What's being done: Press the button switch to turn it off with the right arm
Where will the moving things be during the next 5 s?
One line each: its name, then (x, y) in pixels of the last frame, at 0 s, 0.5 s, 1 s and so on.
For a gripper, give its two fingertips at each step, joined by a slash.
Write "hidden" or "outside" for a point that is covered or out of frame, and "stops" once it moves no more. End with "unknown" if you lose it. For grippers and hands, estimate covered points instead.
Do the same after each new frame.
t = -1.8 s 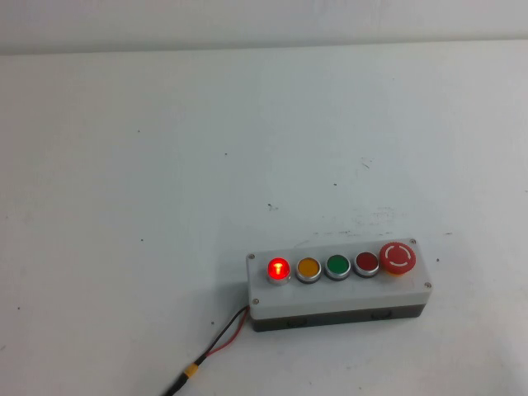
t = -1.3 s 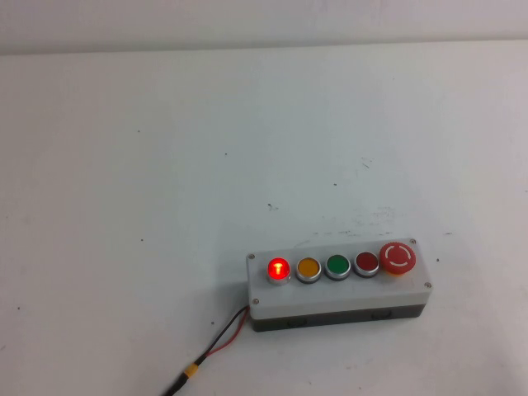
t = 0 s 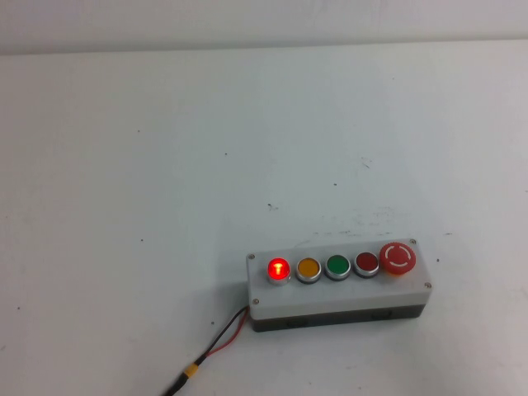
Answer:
robot's right gripper: outside outside (417, 250)/(417, 250) (280, 231)/(280, 231) (276, 265)/(276, 265) (283, 267)/(283, 267) (278, 266)/(278, 266) (279, 266)/(279, 266) (279, 263)/(279, 263) (305, 171)/(305, 171) (489, 274)/(489, 274)

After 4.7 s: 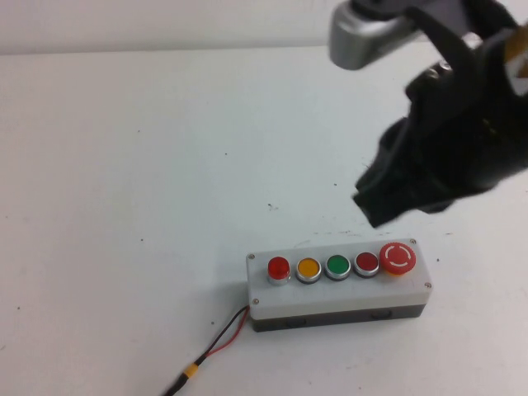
robot's right gripper: (368, 189)/(368, 189) outside outside outside outside outside outside stops

